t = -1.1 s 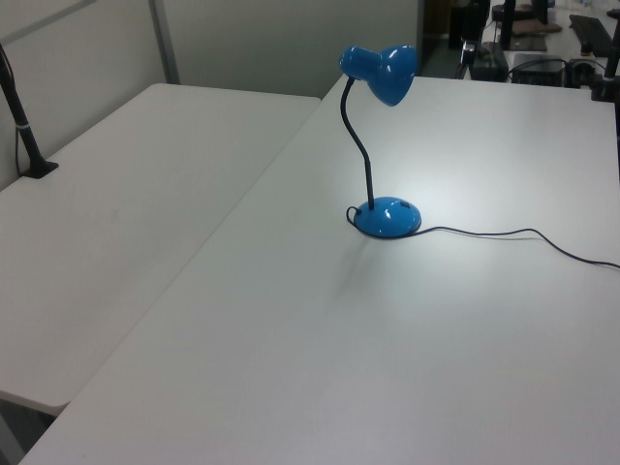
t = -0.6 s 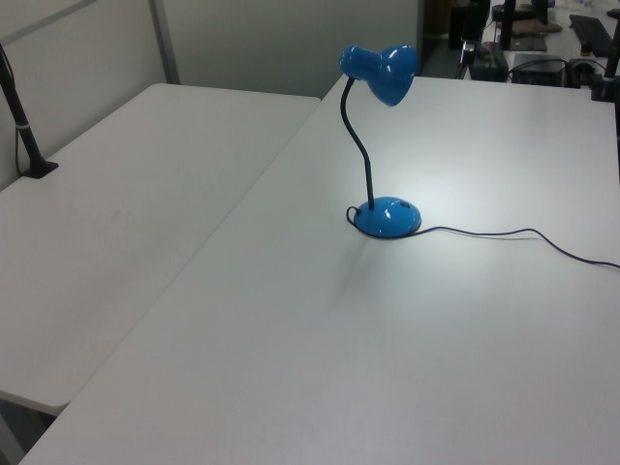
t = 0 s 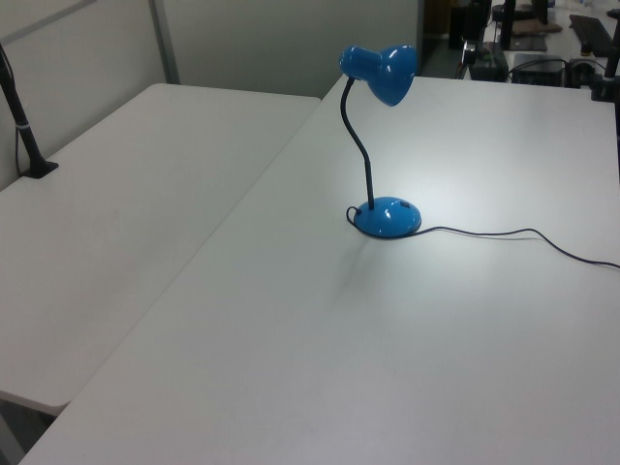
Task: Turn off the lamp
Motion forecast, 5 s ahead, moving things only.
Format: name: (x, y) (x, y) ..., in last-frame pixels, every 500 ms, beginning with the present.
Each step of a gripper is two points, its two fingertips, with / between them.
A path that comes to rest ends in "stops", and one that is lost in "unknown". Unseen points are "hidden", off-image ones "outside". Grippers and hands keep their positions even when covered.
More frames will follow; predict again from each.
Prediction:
gripper: (476, 49)/(469, 63) (489, 63)/(502, 75) (484, 114)/(495, 125) (464, 157)/(464, 157) (435, 183)/(435, 183) (419, 196)/(419, 196) (409, 200)/(409, 200) (407, 205)/(407, 205) (407, 206)/(407, 206) (411, 208)/(411, 208) (444, 212)/(444, 212)

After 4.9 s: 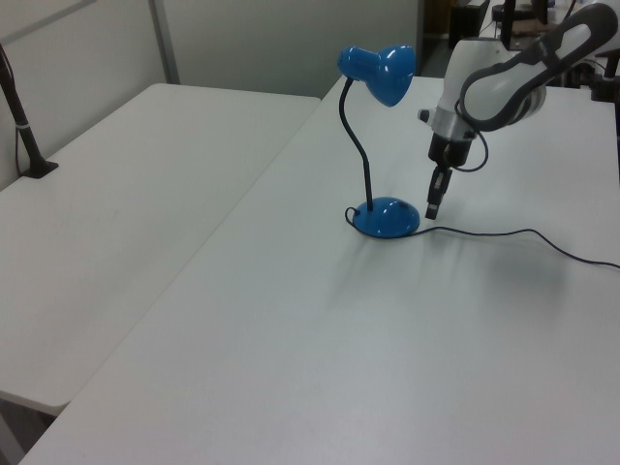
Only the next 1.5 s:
gripper: (431, 218)/(430, 218) (487, 168)/(487, 168) (489, 85)/(489, 88) (477, 48)/(478, 58)

